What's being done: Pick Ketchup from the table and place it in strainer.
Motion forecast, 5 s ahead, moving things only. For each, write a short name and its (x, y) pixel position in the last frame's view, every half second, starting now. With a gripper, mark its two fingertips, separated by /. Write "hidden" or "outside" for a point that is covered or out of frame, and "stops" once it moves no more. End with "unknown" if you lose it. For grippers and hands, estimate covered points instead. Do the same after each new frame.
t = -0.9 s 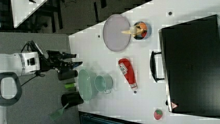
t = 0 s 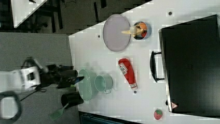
red ketchup bottle: (128, 73) (128, 73) (128, 73) (128, 73) (125, 73) (114, 73) (104, 73) (92, 75) (77, 83) (76, 86) (80, 87)
robot gripper: (74, 68)/(84, 78) (101, 71)/(106, 75) (116, 73)/(121, 73) (124, 72)/(128, 72) (126, 71)/(130, 71) (116, 71)/(120, 71) (106, 71)/(110, 71) (95, 73)/(99, 73) (80, 81)/(84, 81) (79, 85)/(82, 85) (82, 88)/(85, 88)

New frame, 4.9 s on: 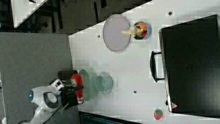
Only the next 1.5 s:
red ketchup bottle: (78, 88) (85, 87) (88, 86) (88, 85)
robot gripper: (80, 87)/(84, 87) (86, 88)/(89, 88) (80, 85)/(83, 85) (71, 81)/(75, 81)

